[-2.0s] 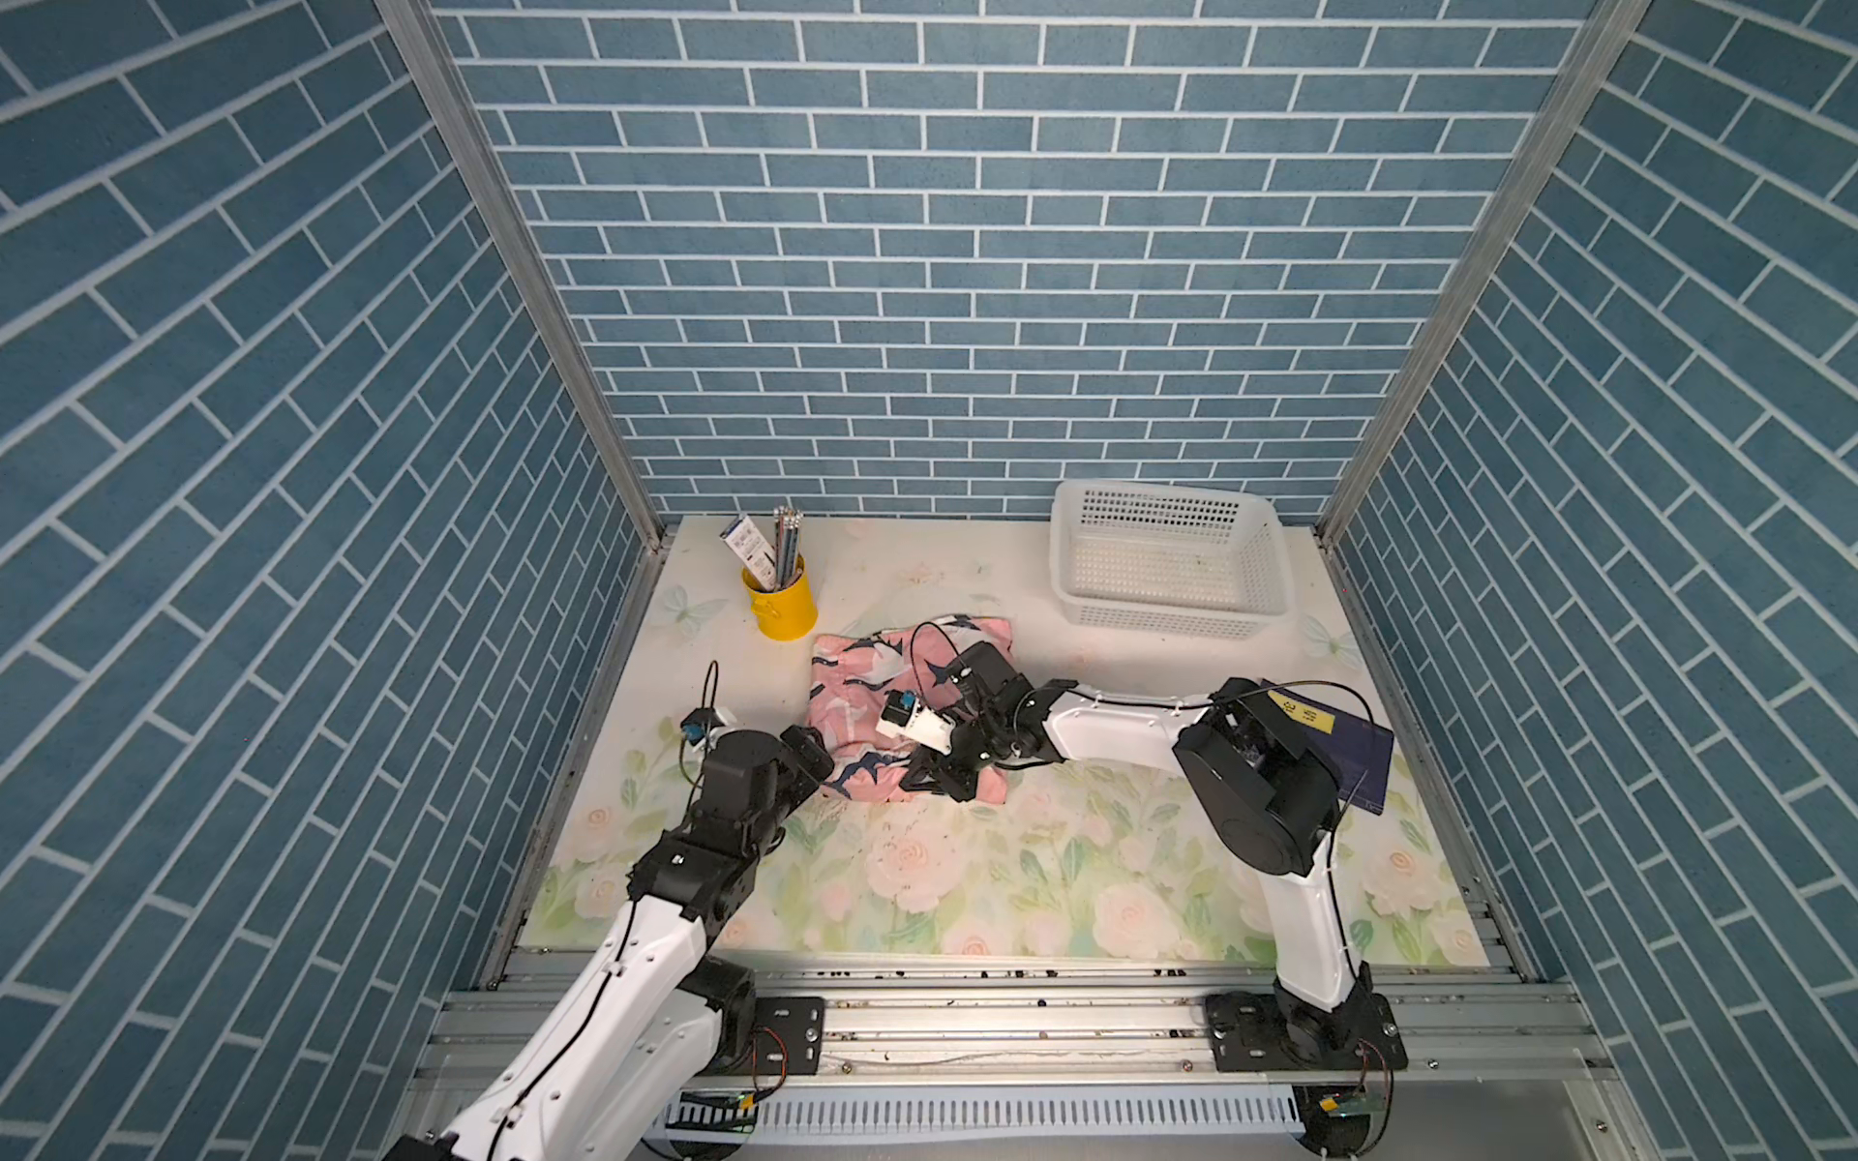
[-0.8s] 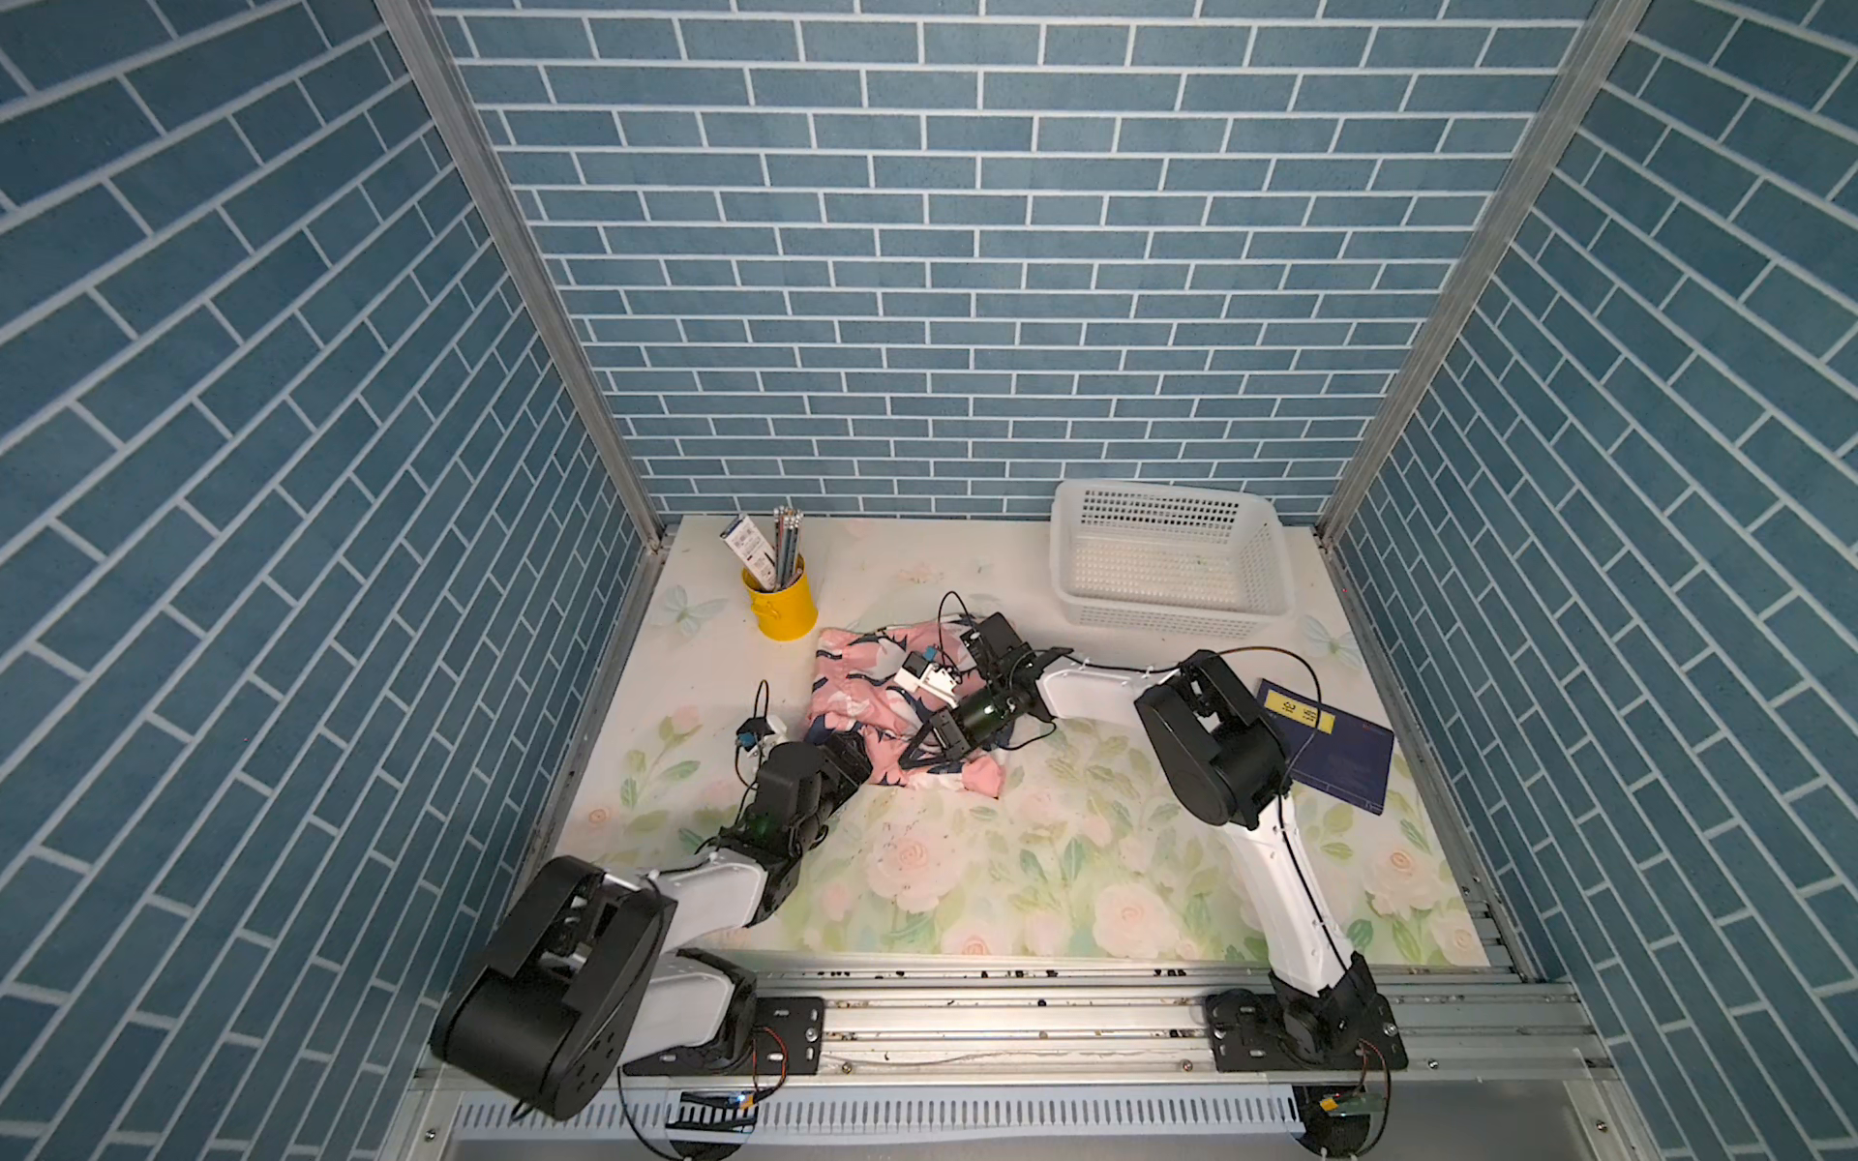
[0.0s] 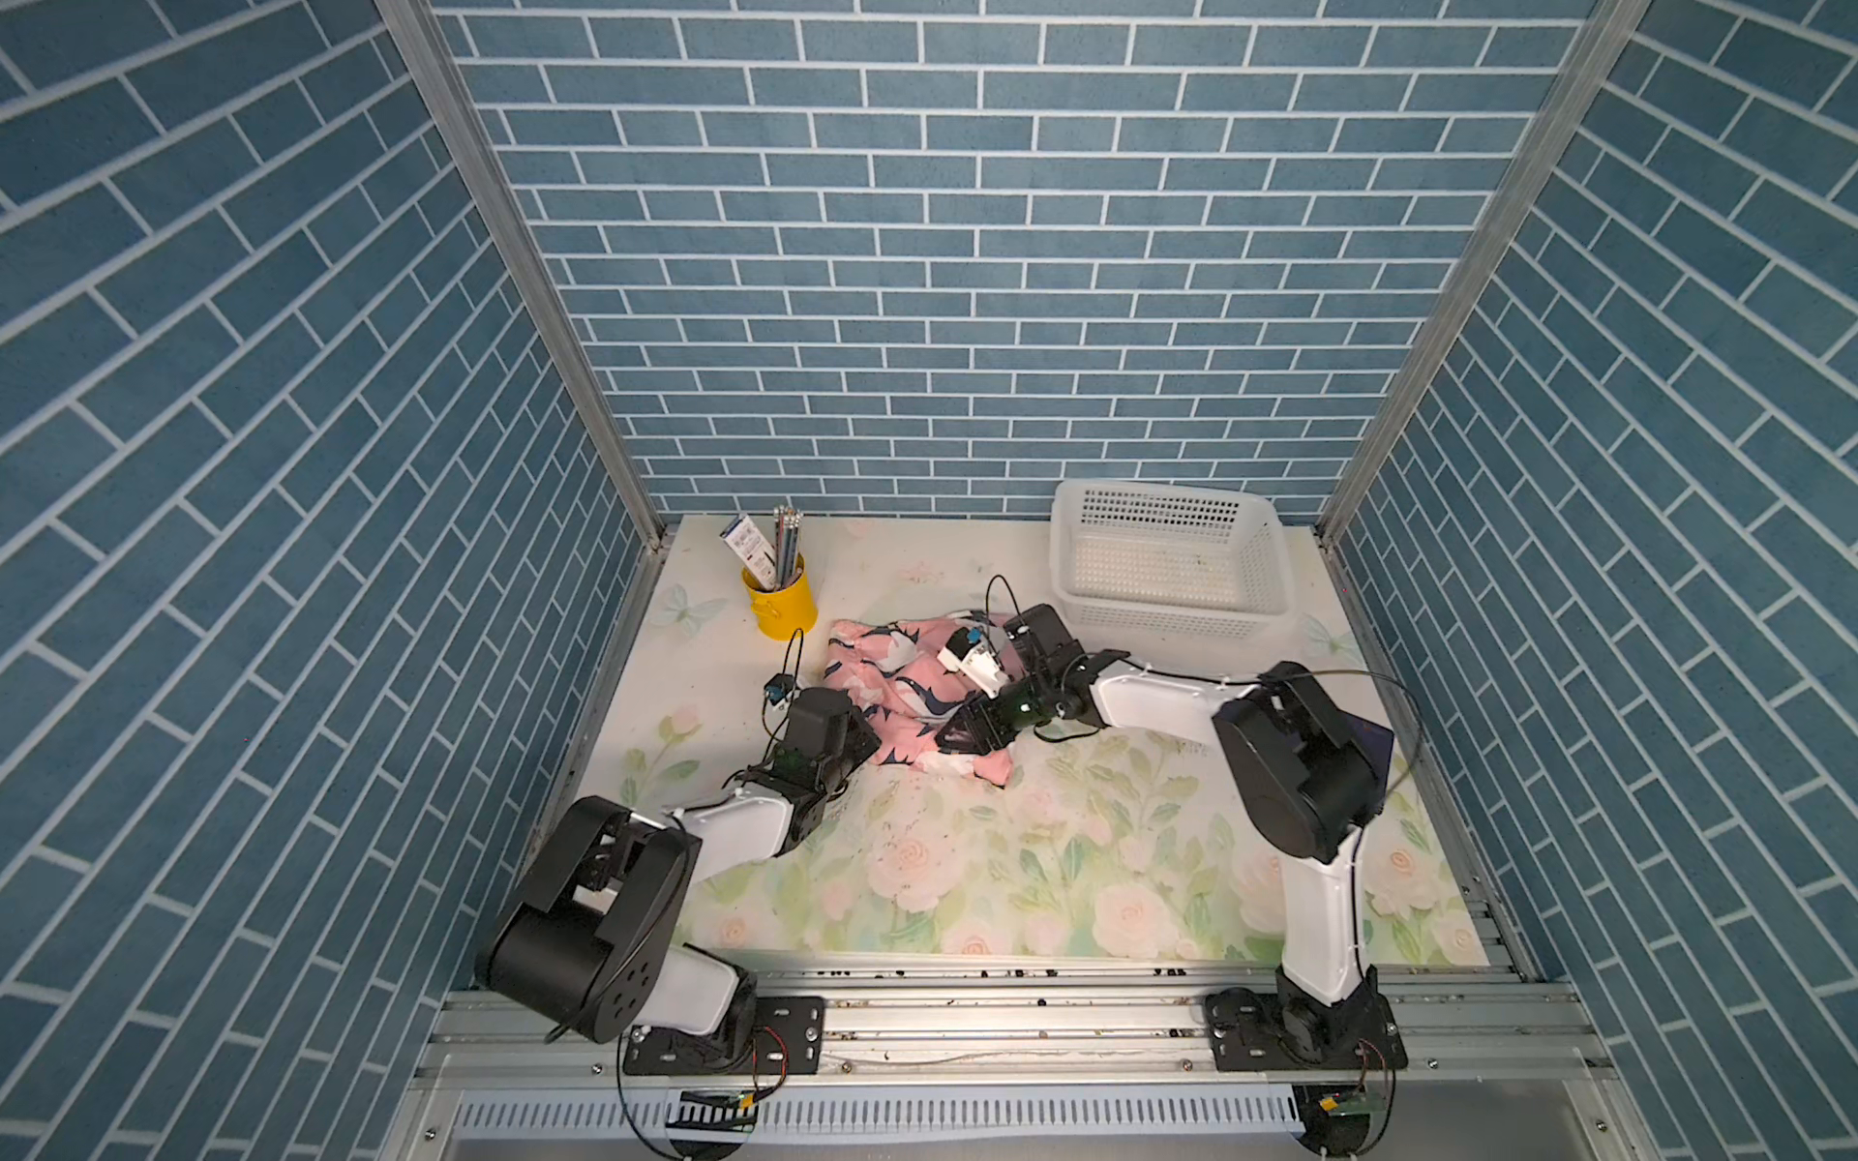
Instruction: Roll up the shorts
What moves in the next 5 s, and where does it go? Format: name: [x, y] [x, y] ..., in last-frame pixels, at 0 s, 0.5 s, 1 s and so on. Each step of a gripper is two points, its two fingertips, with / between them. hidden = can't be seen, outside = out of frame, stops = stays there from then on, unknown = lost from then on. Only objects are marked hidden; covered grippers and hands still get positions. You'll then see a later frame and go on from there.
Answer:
robot's left gripper: [857, 727]/[860, 724] [865, 725]/[869, 722] [868, 729]/[871, 725] [863, 729]/[867, 726] [835, 734]/[873, 704] [794, 719]/[842, 683] [799, 803]/[847, 766] [813, 785]/[858, 749] [821, 779]/[865, 744] [844, 756]/[865, 739] [858, 742]/[864, 737]
robot's right gripper: [938, 741]/[955, 726] [941, 803]/[955, 752] [944, 780]/[953, 737] [931, 756]/[933, 747] [917, 785]/[918, 775] [925, 793]/[927, 785] [917, 789]/[919, 783] [914, 789]/[916, 784] [910, 790]/[913, 785] [907, 790]/[909, 786] [911, 784]/[919, 774]

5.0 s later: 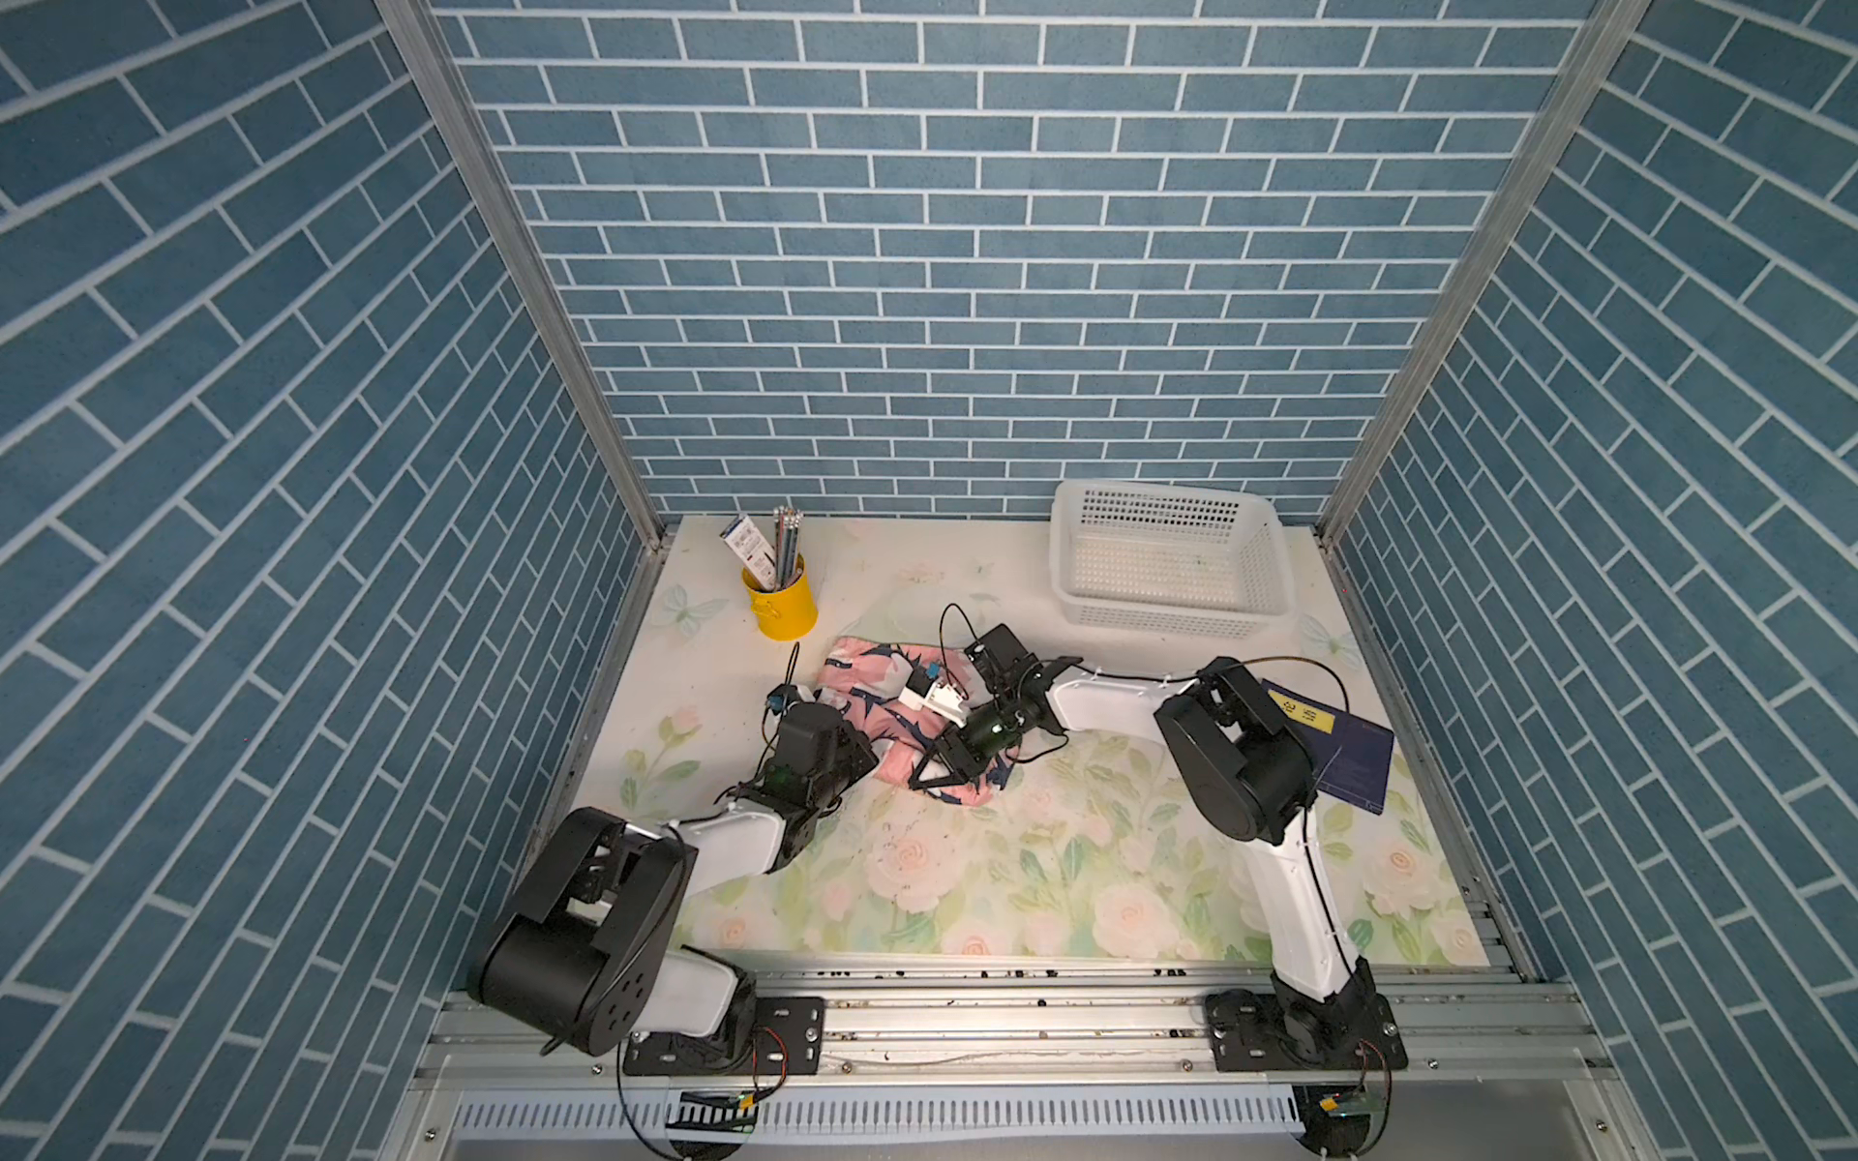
robot's left gripper: [858, 741]/[864, 737] [861, 735]/[867, 730] [869, 728]/[875, 723] [870, 729]/[876, 724] [872, 729]/[878, 724] [870, 730]/[876, 725] [808, 732]/[851, 698] [774, 789]/[816, 749] [794, 798]/[834, 756] [816, 762]/[853, 727] [843, 728]/[851, 720]
robot's right gripper: [913, 784]/[921, 773] [939, 780]/[972, 723] [908, 794]/[919, 746] [923, 783]/[933, 742] [927, 747]/[933, 726] [928, 745]/[929, 743] [912, 777]/[913, 775] [901, 782]/[901, 781] [902, 773]/[903, 772] stops

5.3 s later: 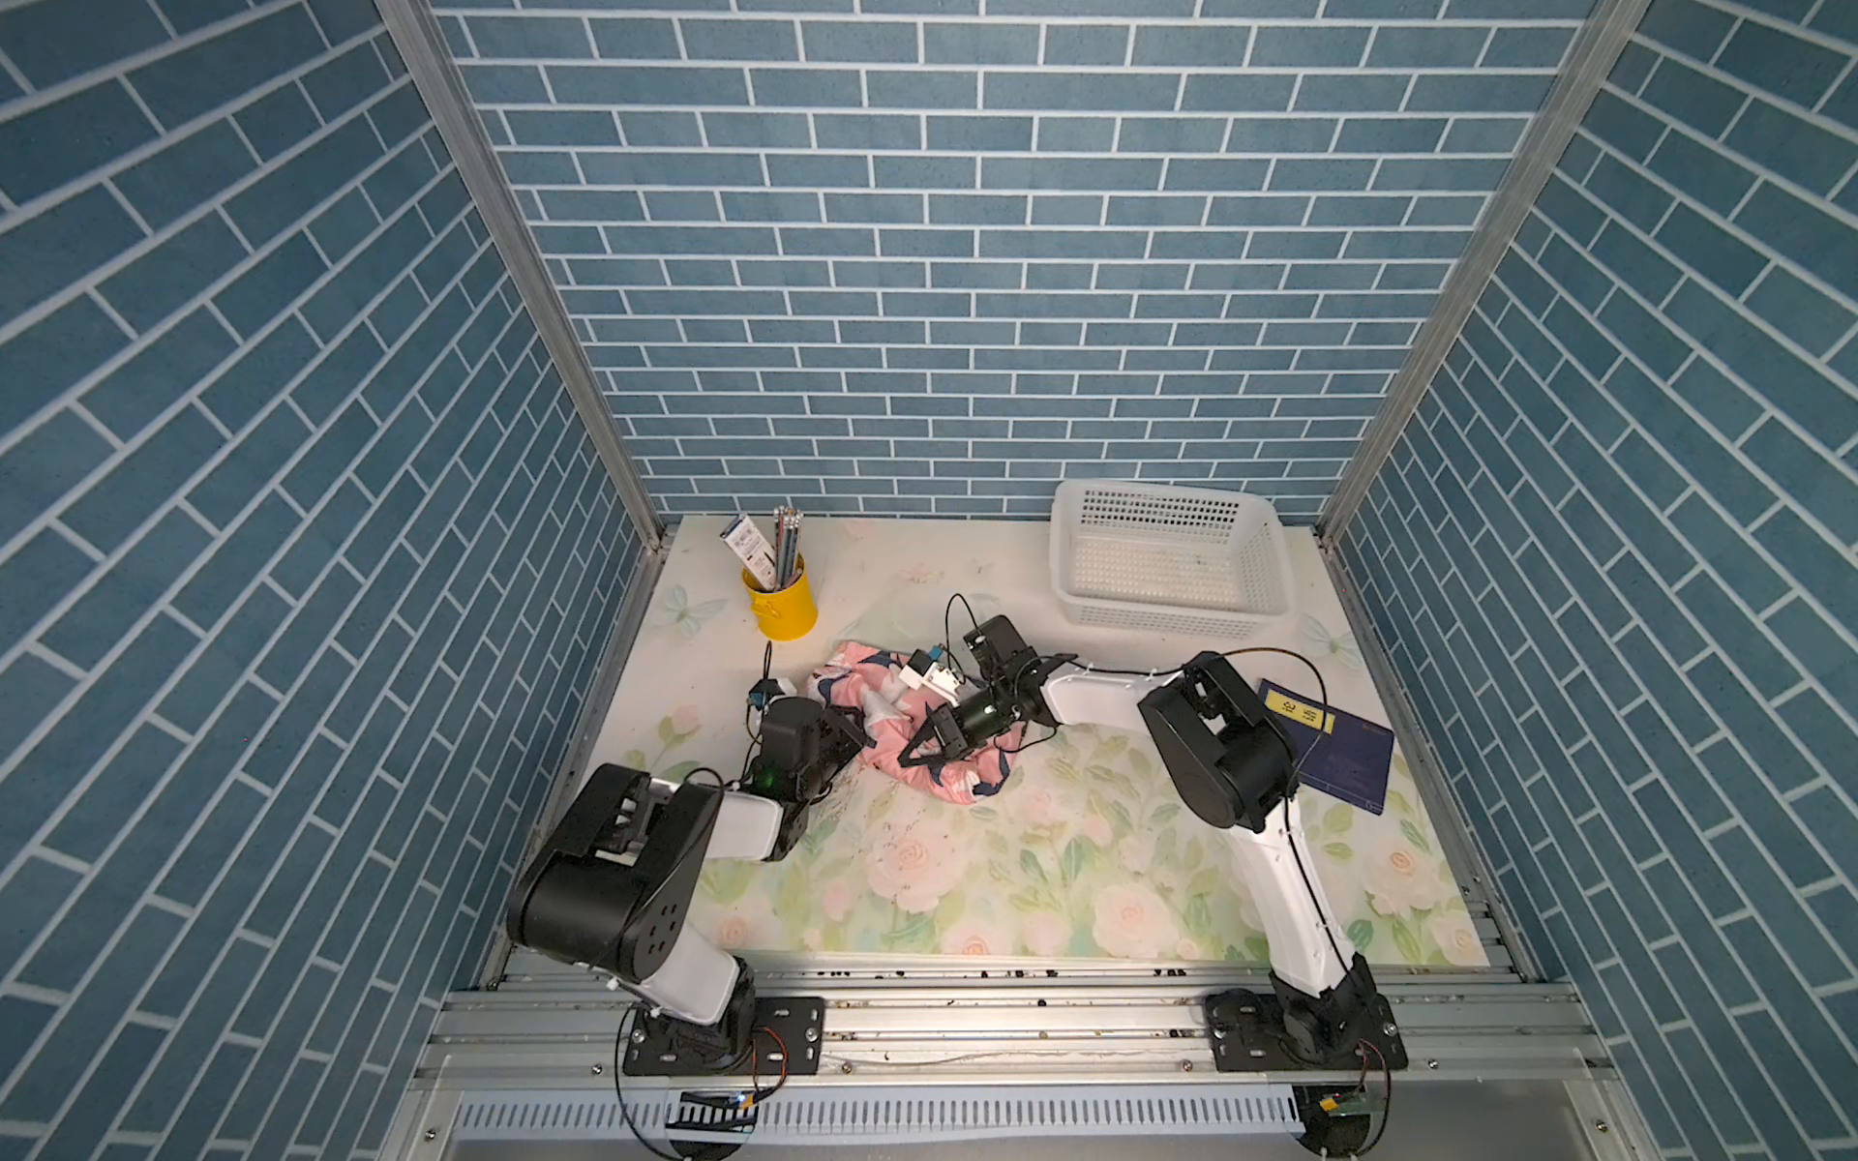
robot's left gripper: [840, 731]/[860, 711] [822, 744]/[860, 711] [842, 732]/[877, 702] [867, 714]/[872, 709] [868, 711]/[873, 705] [872, 710]/[877, 704] [874, 712]/[879, 707] [850, 725]/[885, 693] [802, 733]/[847, 700] [817, 759]/[858, 727] [851, 730]/[885, 704]
robot's right gripper: [900, 764]/[901, 763] [903, 763]/[903, 763] [903, 763]/[903, 763] [909, 758]/[913, 757] [921, 755]/[941, 724] [901, 788]/[912, 745] [919, 758]/[924, 745] [917, 762]/[919, 757] stops

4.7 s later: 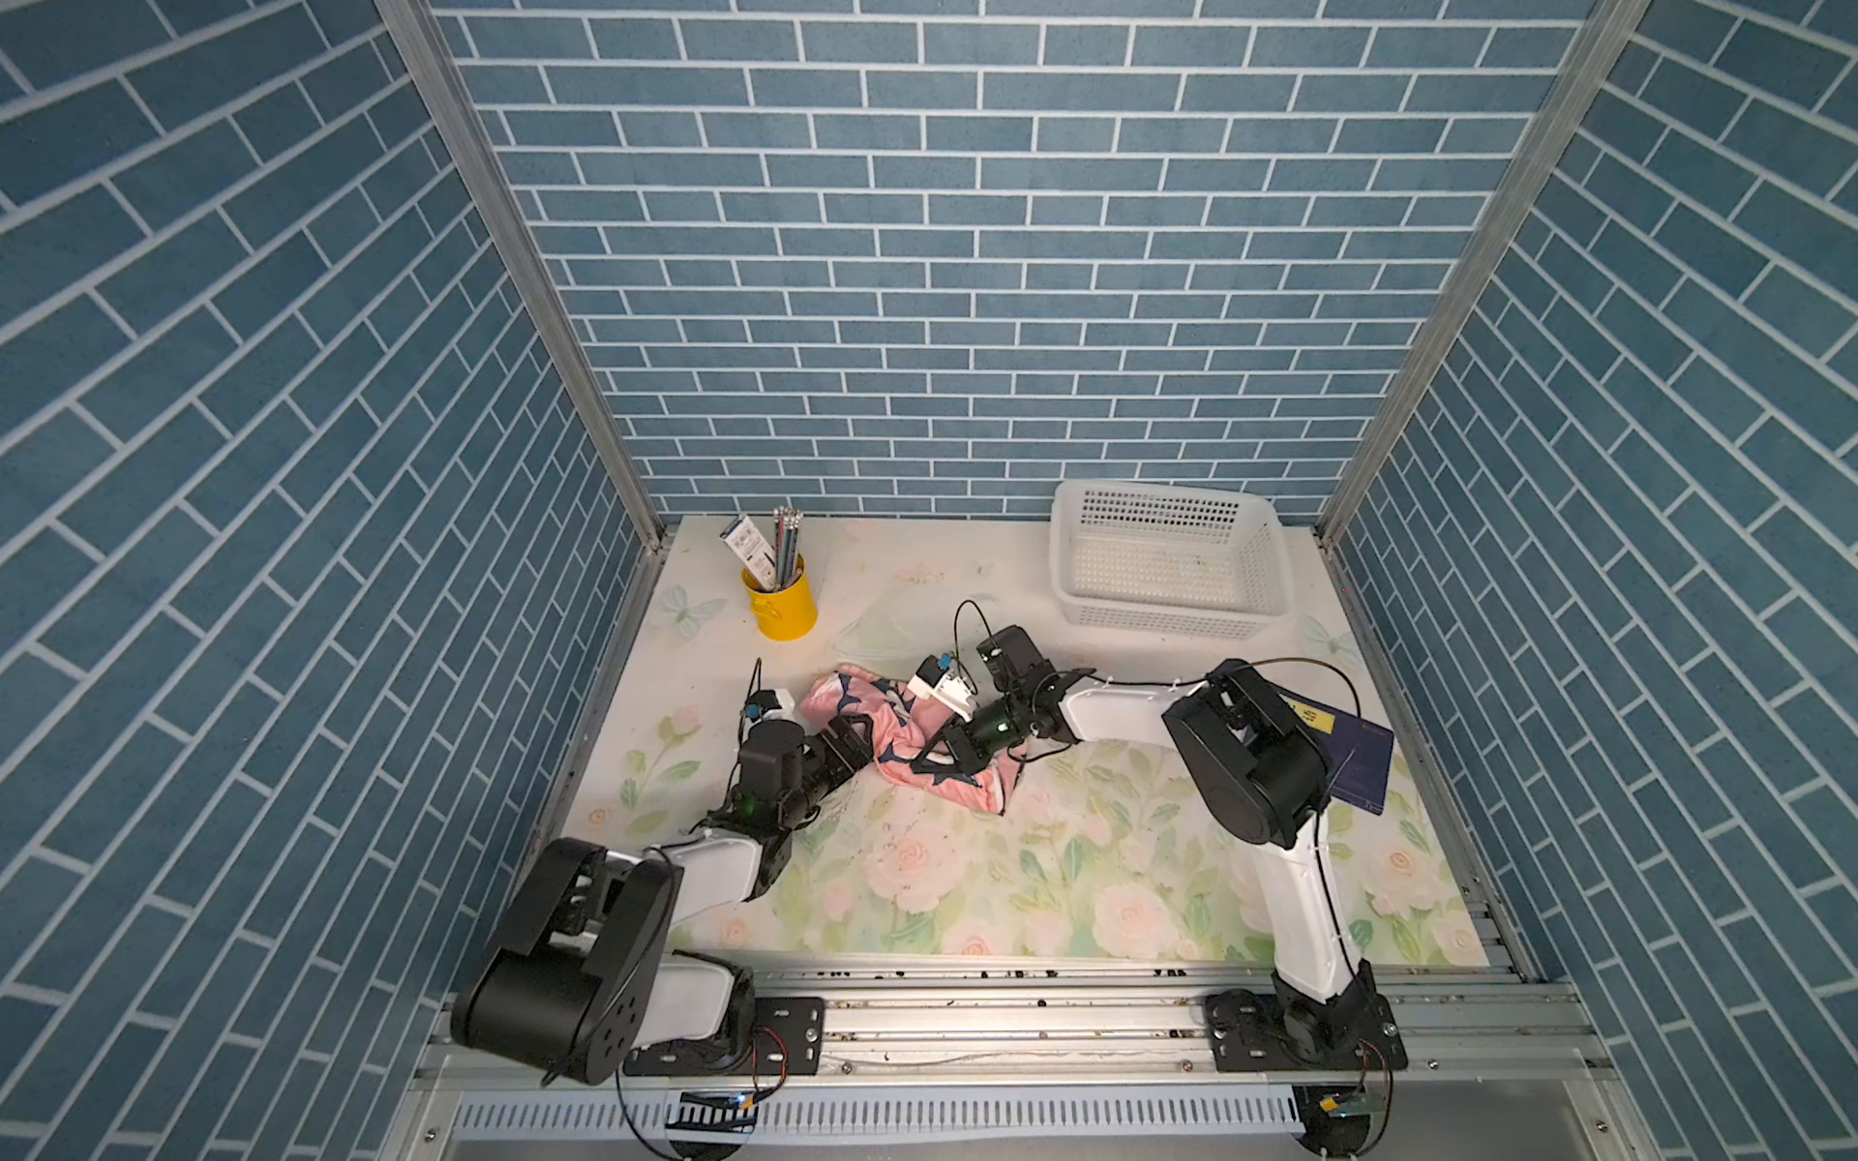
robot's left gripper: [831, 749]/[870, 720] [872, 713]/[879, 708] [882, 700]/[886, 697] [882, 702]/[887, 699] [877, 701]/[884, 696] [843, 686]/[884, 659] [856, 748]/[897, 719] [885, 714]/[914, 688] [916, 698]/[921, 693] [918, 707]/[924, 703] [919, 716]/[926, 713]
robot's right gripper: [913, 770]/[914, 768] [913, 767]/[914, 766] [941, 744]/[960, 729] [915, 767]/[934, 728] [921, 742]/[924, 736] [936, 726]/[939, 723] [925, 726]/[928, 725] [925, 728]/[928, 727] [932, 733]/[946, 730] [956, 697]/[978, 693] [932, 704]/[947, 702]

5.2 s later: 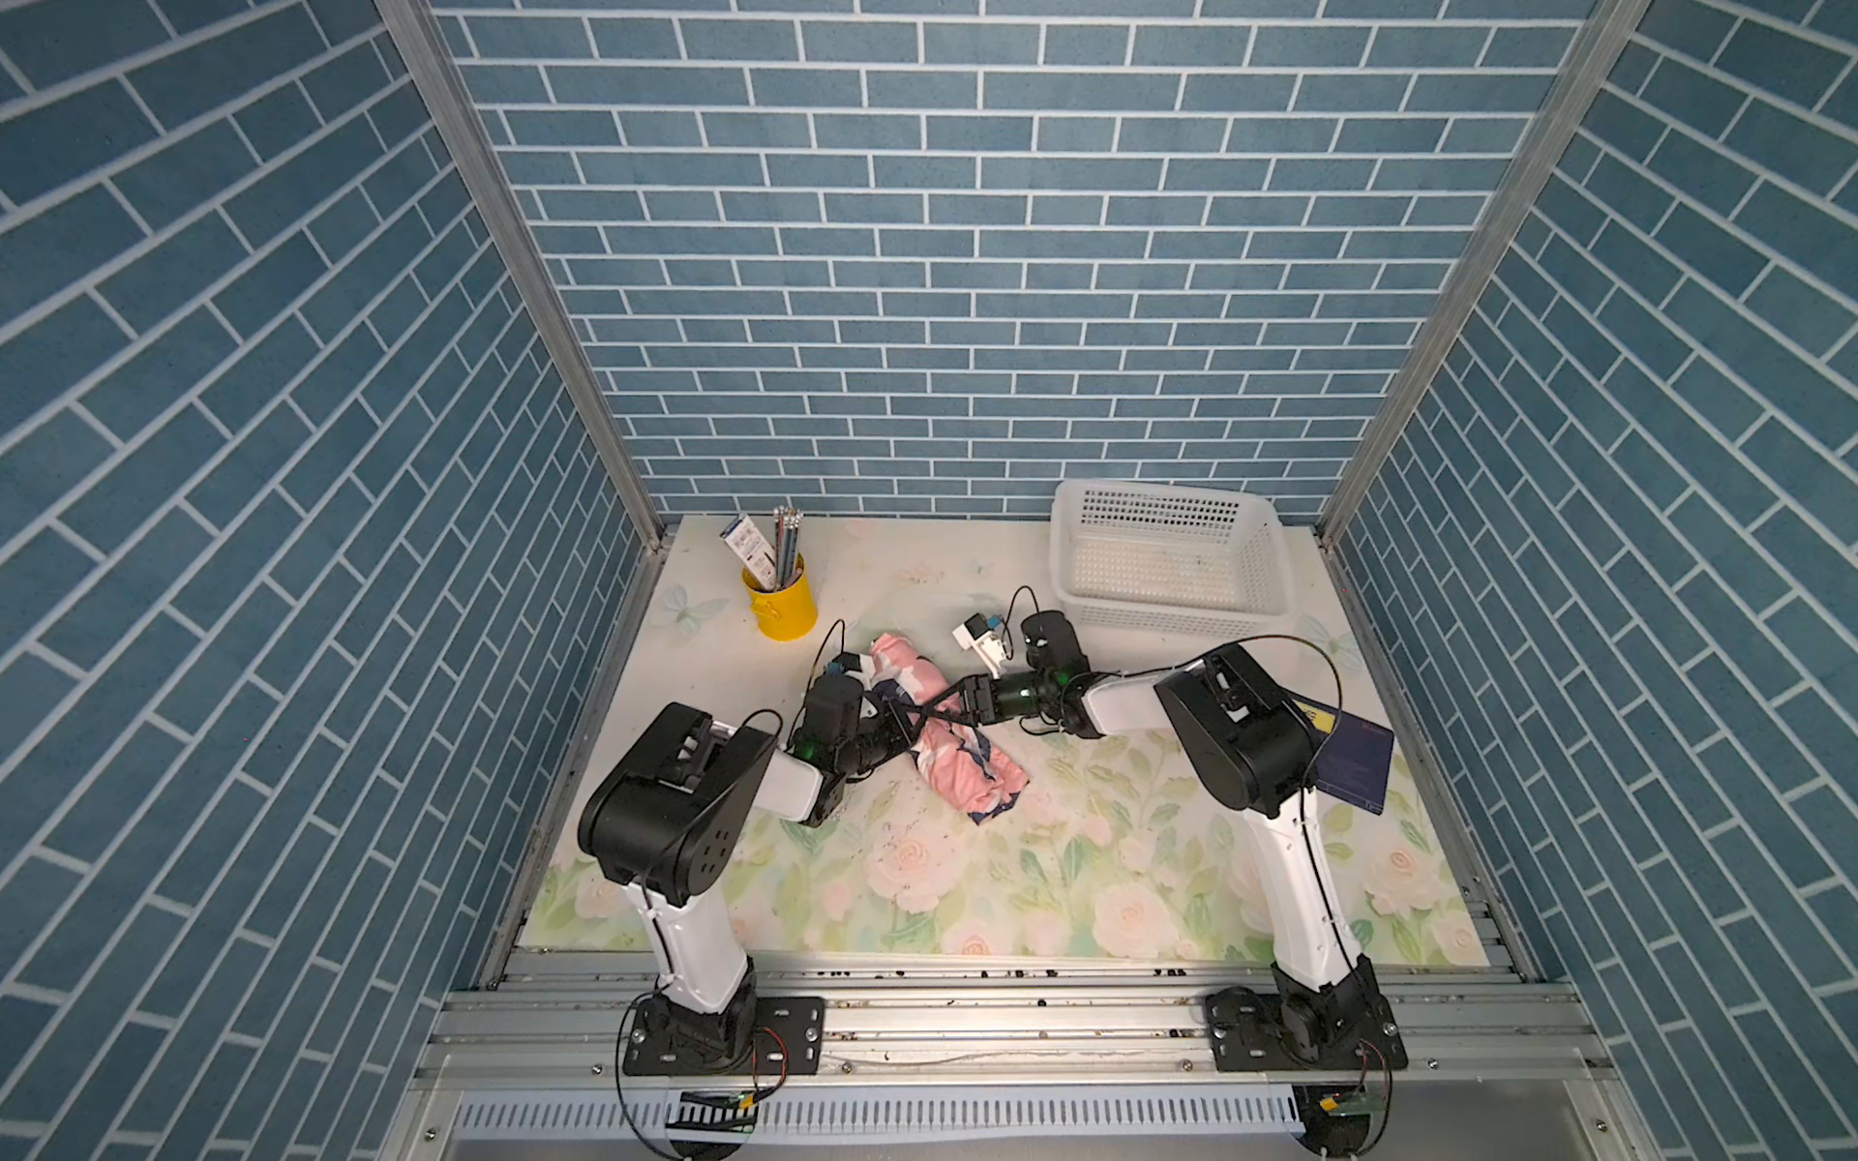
pink patterned shorts: [946, 729] [944, 730] [943, 726] [940, 716] [957, 644] [1042, 568] [1165, 527] [1168, 544] [1163, 564] stops
robot's left gripper: [920, 717]/[927, 713] [921, 716]/[928, 712] [884, 706]/[916, 687] [836, 716]/[876, 692] [825, 723]/[863, 697] [830, 707]/[867, 682] [832, 711]/[868, 686] [833, 714]/[869, 689] [830, 713]/[866, 687] [831, 712]/[867, 687] [809, 649]/[866, 618]
robot's right gripper: [923, 711]/[936, 710] [931, 705]/[933, 705] [933, 696]/[935, 697] [938, 686]/[940, 687] [959, 616]/[960, 617] [1071, 536]/[1072, 538] [1198, 523]/[1199, 527] [1191, 541]/[1191, 547] [1188, 556]/[1188, 568] [1189, 531]/[1192, 566] [1167, 551]/[1217, 585]

